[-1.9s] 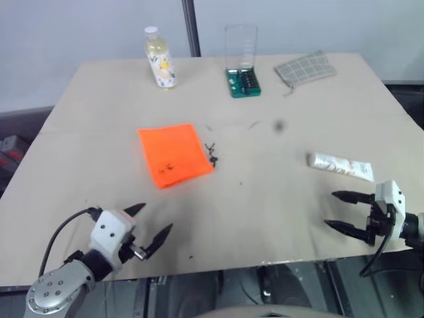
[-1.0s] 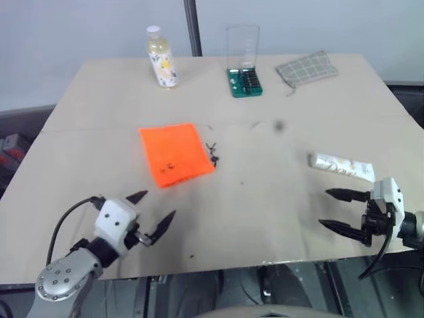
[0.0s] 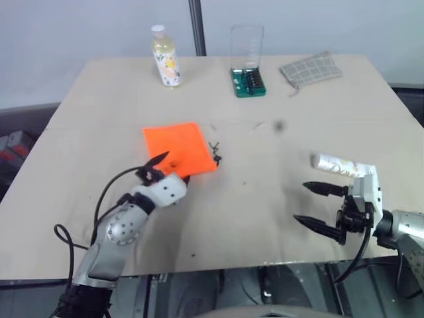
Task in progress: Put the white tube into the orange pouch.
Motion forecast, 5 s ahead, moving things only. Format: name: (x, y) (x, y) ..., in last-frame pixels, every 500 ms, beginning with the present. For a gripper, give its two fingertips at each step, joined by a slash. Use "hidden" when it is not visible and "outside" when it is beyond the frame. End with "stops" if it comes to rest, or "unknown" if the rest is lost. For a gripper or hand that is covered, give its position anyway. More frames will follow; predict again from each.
orange drawstring pouch: (178, 152) (177, 149) (178, 151) (178, 151) (177, 150) (178, 150) (178, 150) (178, 151) (184, 148) (191, 154) (193, 160)
white Dove tube: (343, 167) (343, 167) (343, 167) (343, 167) (343, 167) (343, 167) (344, 168) (340, 167) (276, 180) (241, 174) (227, 164)
left gripper: (170, 151)/(190, 175) (183, 160)/(184, 168) (178, 156)/(187, 173) (176, 154)/(186, 174) (182, 154)/(183, 166) (186, 154)/(185, 161) (187, 156)/(186, 161) (187, 156)/(186, 160) (203, 147)/(204, 151) (217, 155)/(217, 163) (221, 171)/(220, 179)
right gripper: (302, 184)/(293, 215) (303, 184)/(293, 215) (304, 184)/(294, 215) (303, 183)/(293, 214) (305, 180)/(292, 211) (343, 162)/(325, 187) (353, 161)/(338, 180) (351, 166)/(340, 176) (286, 179)/(278, 189) (251, 176)/(246, 185) (233, 170)/(230, 177)

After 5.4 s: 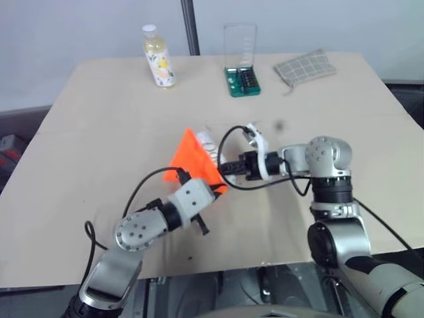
orange drawstring pouch: (194, 164) (186, 167) (185, 164) (189, 160) (191, 161) (192, 163) (192, 164) (190, 161) (191, 162) stops
white Dove tube: (215, 156) (229, 183) (213, 203) (198, 200) (198, 189) (201, 177) (201, 169) (196, 161) (199, 162) (202, 165) (202, 165)
left gripper: (224, 184)/(223, 192) (192, 166)/(194, 169) (189, 161)/(192, 164) (191, 170)/(193, 174) (194, 172)/(199, 176) (198, 172)/(205, 176) (204, 171)/(211, 176) (200, 163)/(207, 168) (198, 156)/(202, 160) stops
right gripper: (219, 166)/(218, 171) (236, 192)/(233, 197) (221, 212)/(218, 217) (202, 205)/(199, 211) (202, 193)/(200, 198) (207, 180)/(205, 185) (207, 170)/(205, 175) (203, 154)/(203, 160) (221, 154)/(214, 169) (234, 154)/(224, 178) (230, 151)/(223, 177)

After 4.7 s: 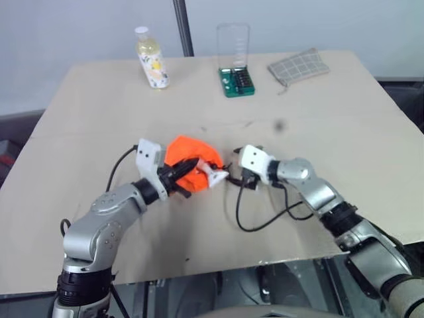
orange drawstring pouch: (193, 164) (193, 164) (193, 163) (195, 157) (203, 140) (227, 130) (221, 138) (219, 132) (223, 132) stops
white Dove tube: (202, 165) (202, 165) (202, 164) (204, 157) (207, 141) hidden hidden hidden hidden hidden hidden
left gripper: (197, 158)/(199, 160) (197, 159)/(199, 161) (200, 160)/(201, 162) (198, 140)/(199, 143) (203, 122)/(205, 125) (197, 60)/(213, 64) (219, 27)/(236, 34) (230, 44)/(244, 53) (227, 40)/(241, 49) (234, 36)/(243, 45) (235, 57)/(241, 62)
right gripper: (233, 151)/(225, 176) (228, 152)/(221, 177) (222, 166)/(222, 169) (233, 123)/(232, 125) (239, 64)/(237, 68) (241, 17)/(238, 23) (233, 18)/(230, 24) (231, 6)/(228, 11) (232, 6)/(228, 12) (232, 10)/(228, 16) (233, 13)/(230, 18)

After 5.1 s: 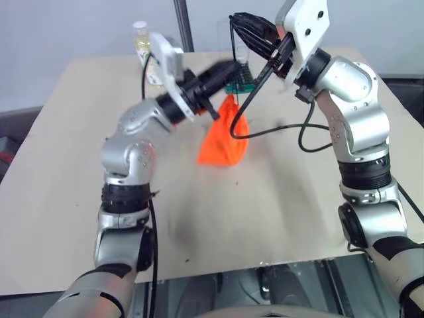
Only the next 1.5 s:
orange drawstring pouch: (224, 135) (222, 139) (221, 145) (223, 152)
left gripper: (236, 61)/(240, 66) (236, 108)/(239, 114) (230, 125)/(233, 130) (226, 136)/(229, 140)
right gripper: (234, 13)/(230, 19) (263, 0)/(259, 0) (282, 17)/(272, 26) (290, 42)/(270, 66)

